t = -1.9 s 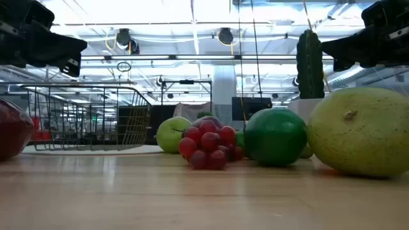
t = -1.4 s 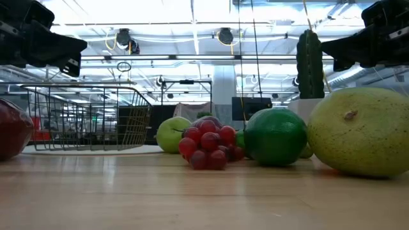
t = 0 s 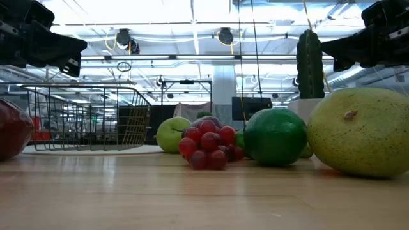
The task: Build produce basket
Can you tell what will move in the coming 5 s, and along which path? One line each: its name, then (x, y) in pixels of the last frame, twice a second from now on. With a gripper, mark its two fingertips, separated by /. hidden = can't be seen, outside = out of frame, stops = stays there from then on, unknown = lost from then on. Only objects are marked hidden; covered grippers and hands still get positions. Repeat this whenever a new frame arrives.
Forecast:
robot's left gripper: (84, 45)/(84, 45) (84, 45)/(84, 45) (84, 45)/(84, 45) (84, 45)/(84, 45) (84, 45)/(84, 45) (84, 45)/(84, 45) (84, 45)/(84, 45) (84, 45)/(84, 44) (88, 22)/(87, 21) outside outside
robot's right gripper: (320, 51)/(320, 51) (320, 51)/(320, 51) (320, 51)/(320, 51) (320, 51)/(320, 51) (319, 53)/(319, 53) (315, 17)/(315, 17) outside outside stops

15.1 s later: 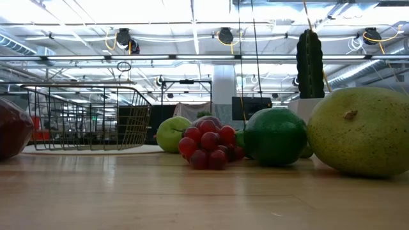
red-yellow mango: hidden hidden hidden (130, 22) (105, 63) (92, 97) (91, 118) (90, 134) (93, 135) stops
robot's left gripper: outside outside outside (113, 34)/(128, 29) (91, 66)/(105, 68) (84, 100)/(99, 104) (79, 110)/(96, 115) (81, 108)/(104, 113) (114, 78)/(132, 76) (126, 57)/(139, 50) (148, 31)/(158, 17)

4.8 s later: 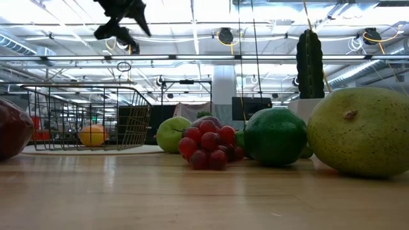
robot's left gripper: (142, 45)/(153, 33) outside outside outside outside stops
robot's right gripper: outside outside/(341, 9) outside/(358, 37) (404, 94)/(372, 109) (382, 118)/(363, 123) (372, 117)/(360, 120) (362, 118)/(352, 120) (359, 131)/(349, 131) (353, 131)/(353, 131) (366, 120)/(364, 121) (376, 112)/(363, 118)

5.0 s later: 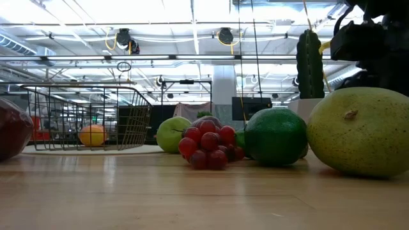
round red fruit: hidden hidden hidden hidden hidden hidden hidden hidden (265, 1) hidden (249, 1)
robot's right gripper: (376, 112)/(363, 118) (387, 115)/(373, 121) (400, 123)/(383, 130) (396, 129)/(382, 135) (390, 129)/(386, 131) (388, 130)/(387, 131) (362, 83)/(362, 83) outside outside outside (263, 3)/(263, 3)

